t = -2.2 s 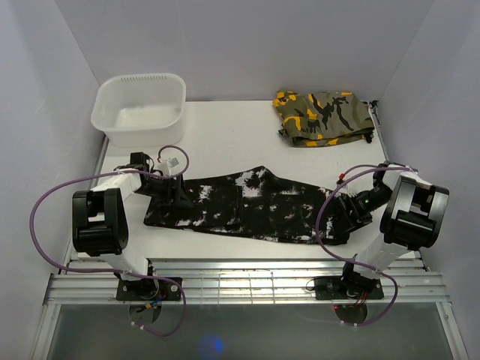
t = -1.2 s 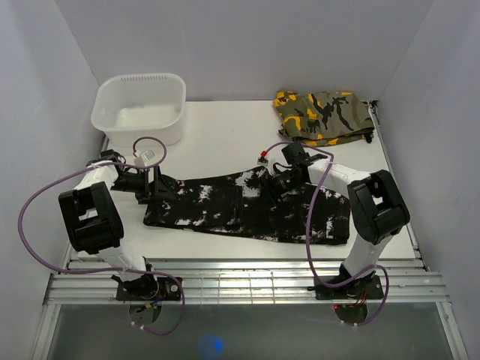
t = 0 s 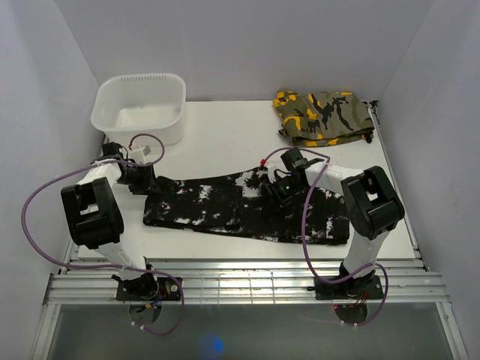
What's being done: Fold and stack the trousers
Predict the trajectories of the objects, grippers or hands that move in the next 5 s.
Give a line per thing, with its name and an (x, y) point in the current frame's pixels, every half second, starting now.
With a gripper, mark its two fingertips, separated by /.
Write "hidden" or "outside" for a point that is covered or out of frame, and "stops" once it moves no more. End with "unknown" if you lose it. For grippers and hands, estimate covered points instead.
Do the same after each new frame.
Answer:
black and white trousers: (250, 208) (249, 206) (249, 206) (249, 206) (249, 206) (249, 206) (249, 206) (249, 206) (249, 206) (244, 204) (235, 202)
robot's left gripper: (153, 193)/(163, 192) (150, 185)/(162, 182) (152, 185)/(159, 183) (159, 212)/(164, 205) (157, 186)/(159, 183) (172, 178)/(173, 174) (140, 174)/(144, 165) (132, 207)/(141, 200) (147, 198)/(151, 190) (152, 194)/(154, 190) (142, 180)/(142, 180)
robot's right gripper: (265, 216)/(269, 213) (270, 217)/(272, 215) (273, 219)/(277, 215) (279, 221)/(282, 219) (281, 220)/(282, 219) (282, 220)/(282, 220) (280, 215)/(280, 214) (310, 172)/(319, 166) (359, 219)/(374, 221) (348, 227)/(360, 230) (341, 223)/(341, 223)

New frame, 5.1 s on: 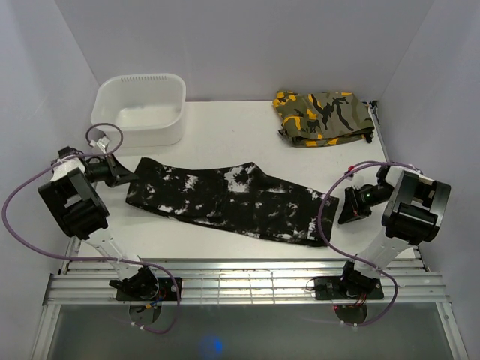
black and white trousers: (233, 201) (231, 197) (232, 197) (238, 197) (247, 197) (251, 197) (252, 197) stops
robot's left gripper: (139, 177)/(139, 177) (171, 158)/(171, 158) (170, 155)/(170, 155) (222, 161)/(222, 161) (264, 179)/(264, 179) (286, 187)/(286, 187) (296, 194)/(296, 194) (306, 197)/(306, 197) (284, 199)/(299, 198) (236, 169)/(243, 169) (221, 203)/(225, 196)
robot's right gripper: (339, 222)/(339, 222) (319, 212)/(327, 213) (303, 218)/(307, 220) (302, 210)/(302, 210) (300, 209)/(301, 209) (299, 208)/(300, 209) (297, 208)/(298, 209) (297, 209)/(297, 209) (299, 208)/(300, 208) (321, 164)/(334, 161) (280, 216)/(285, 224)

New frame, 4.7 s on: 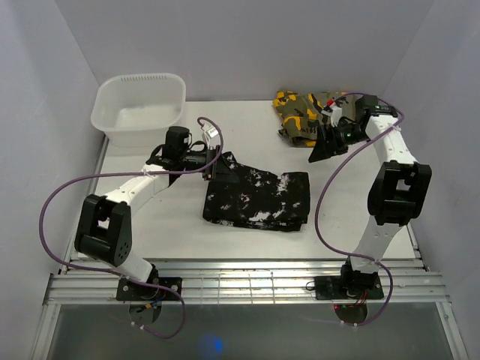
black and white trousers: (257, 198) (255, 198) (264, 194) (265, 191) (266, 188) (267, 187) (265, 185) stops
robot's left gripper: (236, 181)/(240, 180) (218, 207)/(222, 200) (221, 178)/(224, 177) (228, 178)/(232, 174) (213, 158)/(222, 158) (207, 184)/(219, 181) (263, 182)/(273, 203) (284, 199)/(291, 222) (285, 190)/(293, 210) (289, 198)/(292, 206) (289, 200)/(291, 206)
robot's right gripper: (308, 161)/(320, 157) (282, 212)/(285, 221) (291, 177)/(296, 177) (287, 182)/(291, 184) (309, 176)/(323, 177) (305, 202)/(314, 216) (307, 201)/(308, 202) (304, 200)/(305, 200) (303, 199)/(304, 200) (302, 200)/(306, 206) (308, 193)/(318, 205)

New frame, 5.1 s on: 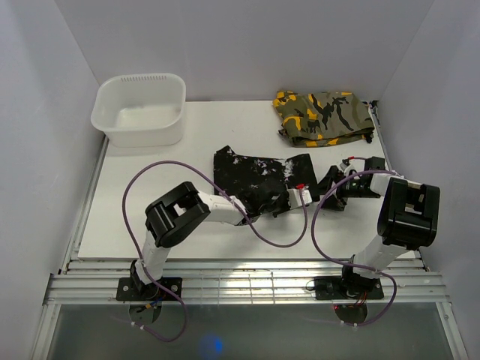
black and white trousers: (263, 184) (264, 184) (264, 184) (263, 185) (264, 182) (266, 182) (268, 185) (271, 187) (272, 187) (277, 176) (293, 144)
robot's left gripper: (289, 200)/(291, 206) (289, 200)/(291, 206) (290, 198)/(292, 203) (244, 170)/(254, 177) (210, 206)/(223, 203) (220, 207)/(229, 202) (224, 207)/(227, 204) (227, 208)/(228, 207) (227, 207)/(228, 206) (234, 184)/(235, 184) (254, 143)/(256, 143)
robot's right gripper: (308, 193)/(318, 205) (298, 195)/(307, 208) (291, 185)/(299, 198) (294, 185)/(296, 187) (297, 181)/(300, 182) (300, 184)/(310, 193) (300, 190)/(308, 203) (304, 191)/(314, 204) (307, 201)/(311, 206) (318, 181)/(320, 182) (332, 145)/(335, 145)

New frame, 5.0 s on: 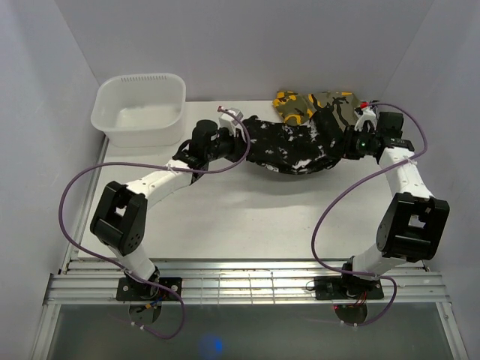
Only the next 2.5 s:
black and white trousers: (293, 144) (306, 132) (318, 120) (327, 112) stops
robot's left gripper: (251, 148)/(253, 149) (279, 104)/(280, 105) (288, 121)/(289, 122) (269, 128)/(284, 140) (212, 96)/(232, 99) (172, 172)/(193, 175)
robot's right gripper: (330, 151)/(333, 152) (358, 106)/(362, 106) (361, 114)/(364, 114) (359, 107)/(380, 108) (367, 77)/(391, 73) (339, 160)/(360, 152)

